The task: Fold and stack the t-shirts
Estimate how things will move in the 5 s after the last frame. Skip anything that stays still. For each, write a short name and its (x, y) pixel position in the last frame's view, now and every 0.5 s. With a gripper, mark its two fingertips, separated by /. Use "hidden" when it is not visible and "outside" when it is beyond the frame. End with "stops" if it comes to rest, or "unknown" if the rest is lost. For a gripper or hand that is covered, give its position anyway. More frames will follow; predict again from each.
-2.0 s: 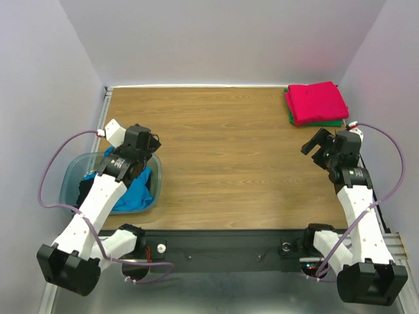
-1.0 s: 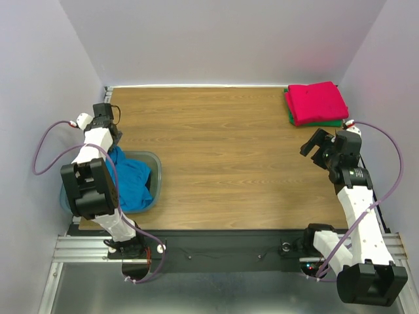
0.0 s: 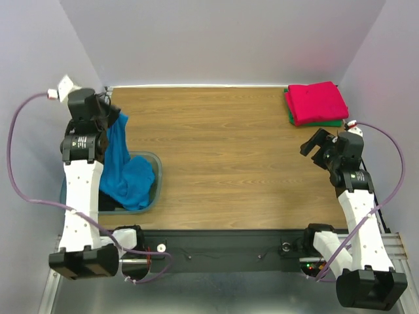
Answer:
blue t-shirt: (124, 170) (192, 120) (275, 134) (242, 156) stops
robot's left gripper: (113, 107)/(113, 107) (220, 54)/(220, 54) (259, 54)/(259, 54) (172, 116)/(191, 105) (187, 148)/(207, 141) (196, 144)/(216, 140) (219, 124)/(239, 127) (225, 123)/(243, 130) (226, 125)/(243, 131) (231, 126)/(244, 132) (235, 130)/(240, 132)
robot's right gripper: (303, 145)/(322, 157) (305, 145)/(324, 158) (324, 144)/(343, 160) (306, 148)/(326, 161) (275, 165)/(294, 172) (246, 196)/(266, 200) (253, 199)/(260, 200) (260, 199)/(260, 199) stops

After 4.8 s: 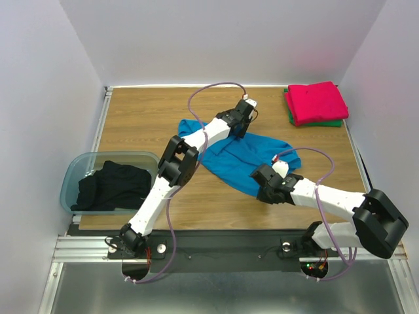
blue t-shirt: (242, 156) (239, 153) (232, 148) (219, 137) (209, 115) (233, 149) (239, 160) (240, 161) (240, 160) (226, 138) (225, 131)
robot's left gripper: (235, 130)/(241, 133) (233, 125)/(233, 125) (212, 115)/(213, 115) (206, 91)/(207, 91) (200, 45)/(201, 45) (194, 119)/(214, 115) (184, 145)/(204, 139) (177, 157)/(195, 150) (189, 148)/(189, 148) (169, 96)/(169, 96) (137, 72)/(137, 72)
robot's right gripper: (262, 197)/(262, 197) (265, 196)/(265, 196) (272, 195)/(272, 195) (277, 151)/(277, 151) (283, 133)/(283, 133) (280, 157)/(280, 157) (281, 179)/(281, 179) (284, 178)/(284, 178) (285, 177)/(285, 177) (306, 124)/(306, 124) (345, 87)/(345, 87)

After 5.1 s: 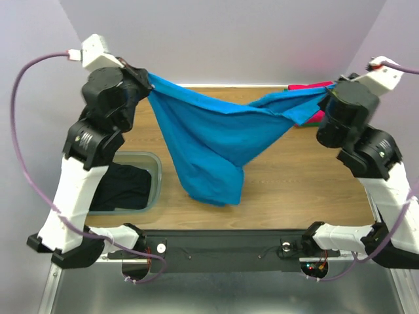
blue t-shirt: (225, 131) (254, 127) (240, 135) (248, 161) (250, 164) (219, 165) (224, 158) (253, 104) (250, 149) (237, 160) (231, 156)
robot's left gripper: (141, 73)/(141, 73) (143, 69)/(143, 69) (119, 71)/(119, 71) (114, 89)/(114, 89) (142, 70)/(142, 70) (171, 105)/(171, 105) (171, 96)/(171, 96) (148, 73)/(148, 73) (124, 89)/(124, 89) (168, 73)/(168, 73) (176, 97)/(176, 97)
robot's right gripper: (342, 86)/(342, 86) (360, 69)/(360, 69) (414, 60)/(414, 60) outside (369, 48)/(369, 48) (285, 81)/(285, 81) (282, 78)/(282, 78) (371, 49)/(371, 49) outside (312, 50)/(312, 50) (274, 91)/(274, 91)

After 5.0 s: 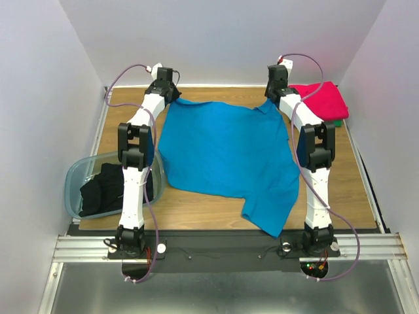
blue t-shirt: (232, 155) (230, 153) (230, 152) (232, 152) (246, 148) stops
robot's left gripper: (175, 96)/(175, 96) (166, 98)/(182, 89) (186, 119)/(206, 112) (191, 150)/(211, 144) (189, 163)/(209, 158) (191, 176)/(203, 173) (194, 175)/(197, 175) (193, 175)/(193, 175) (190, 173)/(190, 173) (189, 169)/(189, 169) (186, 169)/(186, 169)
robot's right gripper: (274, 90)/(274, 90) (267, 81)/(287, 86) (254, 148)/(274, 153) (267, 166)/(286, 175) (285, 147)/(303, 158) (287, 149)/(305, 160) (291, 153)/(309, 164) (295, 163)/(314, 176) (298, 178)/(314, 195) (295, 197)/(309, 215) (294, 205)/(302, 217)

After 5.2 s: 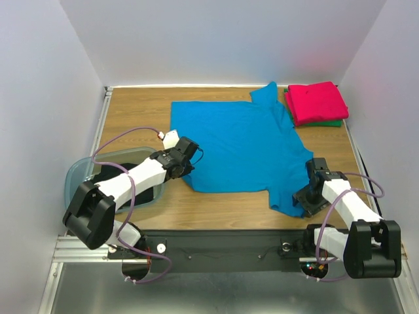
blue t-shirt: (246, 148) (244, 146) (242, 144) (243, 146) (243, 146) (246, 134) (253, 125) (255, 149) (248, 166) (244, 164) (244, 166)
robot's left gripper: (185, 169)/(185, 169) (179, 166)/(179, 166) (180, 163)/(180, 163) (181, 162)/(181, 162) (181, 161)/(181, 161) (177, 145)/(177, 145) (142, 94)/(142, 94) (120, 99)/(120, 99) (160, 98)/(160, 98) (173, 115)/(173, 115) (173, 121)/(173, 121)
robot's right gripper: (294, 205)/(302, 215) (288, 190)/(299, 200) (293, 170)/(306, 183) (297, 191)/(308, 203) (298, 199)/(302, 203) (314, 150)/(314, 150) (374, 81)/(374, 81) outside (312, 84)/(312, 84) (279, 103)/(279, 103) (282, 109)/(282, 109)

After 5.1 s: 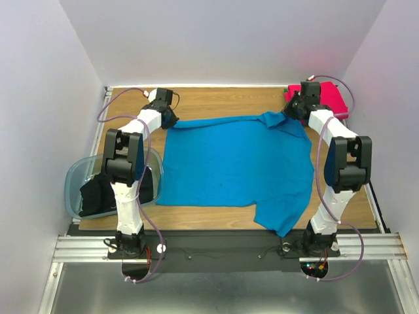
blue t-shirt: (244, 166) (244, 170) (243, 172) (242, 173) (242, 173) (242, 172) (235, 161) (232, 147) (234, 142) stops
robot's left gripper: (172, 124)/(172, 124) (169, 128)/(169, 128) (168, 138)/(168, 138) (156, 144)/(172, 134) (172, 131)/(188, 122) (173, 141)/(188, 133) (162, 136)/(175, 126) (162, 125)/(176, 116) (166, 120)/(180, 112) (177, 133)/(195, 123) (177, 177)/(191, 165)
robot's right gripper: (283, 111)/(283, 111) (291, 132)/(291, 132) (294, 158)/(294, 158) (291, 161)/(307, 173) (282, 135)/(299, 147) (280, 137)/(298, 145) (262, 128)/(281, 133) (264, 110)/(282, 113) (263, 104)/(281, 107) (257, 114)/(278, 117) (271, 143)/(292, 150)

